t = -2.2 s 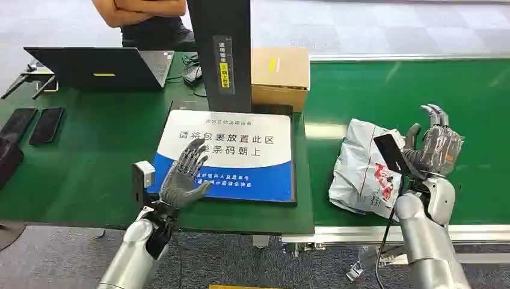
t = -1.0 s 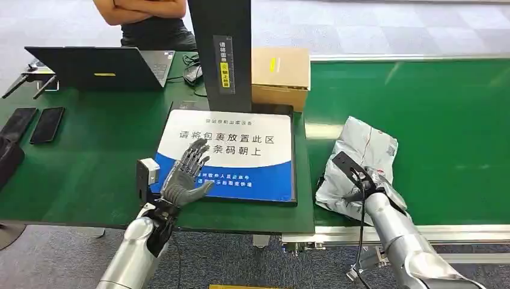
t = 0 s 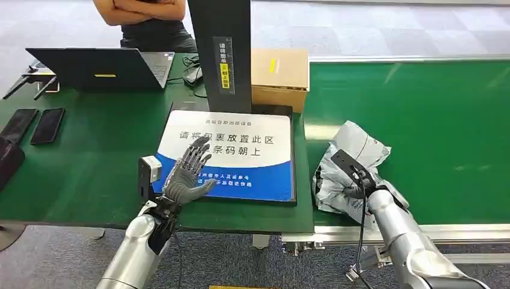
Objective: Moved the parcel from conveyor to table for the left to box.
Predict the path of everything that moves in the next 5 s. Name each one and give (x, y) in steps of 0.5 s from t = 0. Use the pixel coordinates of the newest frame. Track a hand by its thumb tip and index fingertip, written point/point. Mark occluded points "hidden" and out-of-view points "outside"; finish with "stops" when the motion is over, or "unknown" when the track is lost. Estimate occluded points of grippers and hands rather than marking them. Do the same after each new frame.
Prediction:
white plastic parcel with red print: (351, 174) (351, 175) (355, 166) (365, 142) (350, 131) (328, 124) (305, 121) (279, 135) (268, 143) (255, 141) (241, 140)
left robot hand: (215, 180)/(209, 137) (215, 180)/(208, 137) (214, 182)/(207, 138) (211, 185)/(204, 141) (203, 180)/(191, 135) (193, 172)/(175, 127) (181, 165)/(157, 119) (172, 164)/(145, 117) (177, 165)/(150, 115) (185, 164)/(159, 113) (191, 163)/(167, 112)
right robot hand: (344, 192)/(352, 175) (345, 188)/(355, 173) (351, 179)/(362, 164) (363, 160)/(377, 145) (350, 152)/(362, 134) (330, 146)/(340, 126) (309, 143)/(316, 122) (282, 155)/(287, 134) (269, 159)/(270, 140) (258, 159)/(256, 139) (246, 160)/(242, 134)

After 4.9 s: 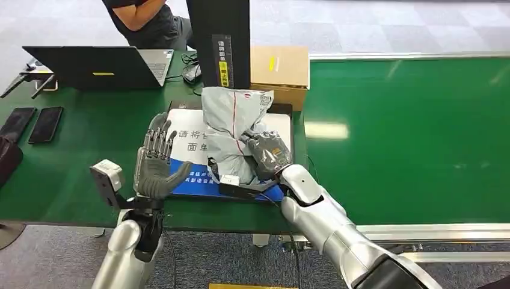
white plastic parcel with red print: (239, 138) (247, 148) (250, 152) stops
left robot hand: (190, 163)/(166, 113) (196, 161)/(173, 111) (198, 161)/(176, 113) (198, 163)/(175, 116) (193, 170)/(172, 125) (190, 182)/(168, 139) (192, 192)/(170, 148) (196, 194)/(174, 147) (201, 194)/(179, 144) (212, 194)/(190, 143) (222, 195)/(203, 144)
right robot hand: (246, 159)/(242, 137) (246, 162)/(241, 122) (247, 156)/(251, 106) (249, 145)/(267, 90) (300, 138)/(338, 87) (345, 162)/(382, 121) (345, 192)/(372, 155) (341, 199)/(369, 162) (343, 198)/(371, 161) (344, 197)/(373, 161) (349, 196)/(378, 161)
human hand on the left: outside outside outside outside outside outside outside outside outside (153, 38)/(149, 46) (156, 22)/(161, 31)
human hand on the right: outside outside outside outside outside outside outside outside outside (170, 6)/(169, 13) (158, 14)/(152, 24)

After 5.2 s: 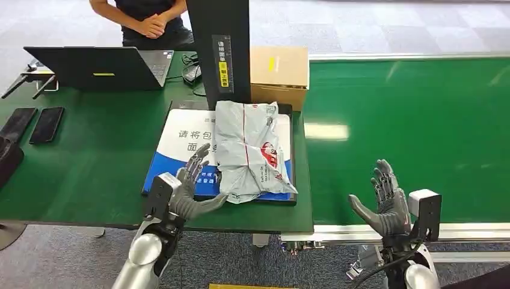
left robot hand: (226, 195)/(209, 144) (238, 196)/(220, 150) (249, 197)/(232, 157) (251, 195)/(236, 164) (246, 190)/(235, 171) (243, 188)/(234, 174) (242, 187)/(233, 175) (244, 184)/(234, 164) (251, 180)/(236, 146) (257, 176)/(237, 128) (266, 171)/(247, 122)
human hand on the left: (157, 15)/(165, 25) (153, 9)/(161, 18) (149, 3)/(157, 11) (147, 1)/(156, 10) (146, 2)/(158, 12) (153, 2)/(164, 12) (159, 2)/(170, 11) stops
human hand on the right: (153, 17)/(145, 29) (146, 16)/(136, 27) (139, 16)/(127, 25) (141, 11)/(130, 18) (148, 4)/(141, 7) (157, 1)/(149, 3) (161, 1)/(154, 3) stops

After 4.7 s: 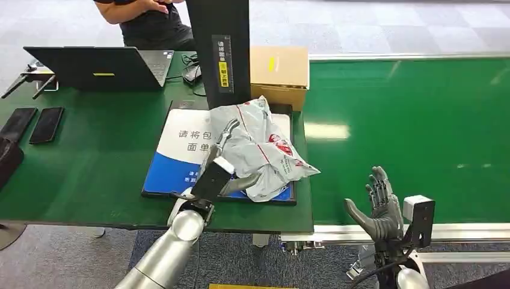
white plastic parcel with red print: (258, 149) (258, 149) (258, 149) (258, 149) (258, 148) (253, 147) (246, 136) (205, 115) (150, 112) (100, 127) (59, 160)
white plastic parcel with red print: hidden hidden hidden hidden hidden (508, 128) (508, 132) (507, 137) (505, 143) (504, 146) (502, 149)
left robot hand: (260, 174)/(237, 121) (269, 168)/(253, 124) (279, 163)/(269, 127) (275, 159)/(262, 126) (265, 160)/(257, 145) (261, 160)/(254, 145) (258, 155)/(247, 140) (223, 139)/(206, 124) (175, 130)/(154, 119) (131, 141)/(108, 130) (91, 160)/(66, 156)
right robot hand: (346, 200)/(375, 167) (345, 199)/(375, 167) (345, 198)/(375, 167) (347, 201)/(377, 169) (348, 202)/(376, 171) (348, 202)/(376, 170) (347, 201)/(375, 170) (352, 205)/(380, 174) (355, 210)/(384, 179) stops
human hand on the left: (158, 2)/(168, 10) (158, 2)/(169, 11) (159, 2)/(169, 12) (147, 22)/(143, 29) (157, 3)/(170, 18) (149, 13)/(156, 24) (135, 11)/(142, 20) (127, 5)/(135, 13) (127, 3)/(136, 11) (132, 2)/(141, 10) (131, 0)/(143, 2)
human hand on the right: (161, 1)/(154, 3) (161, 1)/(154, 4) (161, 1)/(154, 4) (175, 10)/(177, 18) (167, 10)/(163, 34) (147, 16)/(145, 28) (131, 8)/(128, 15) (125, 1)/(121, 7) (126, 1)/(121, 5) (132, 1)/(127, 5) (147, 1)/(143, 4)

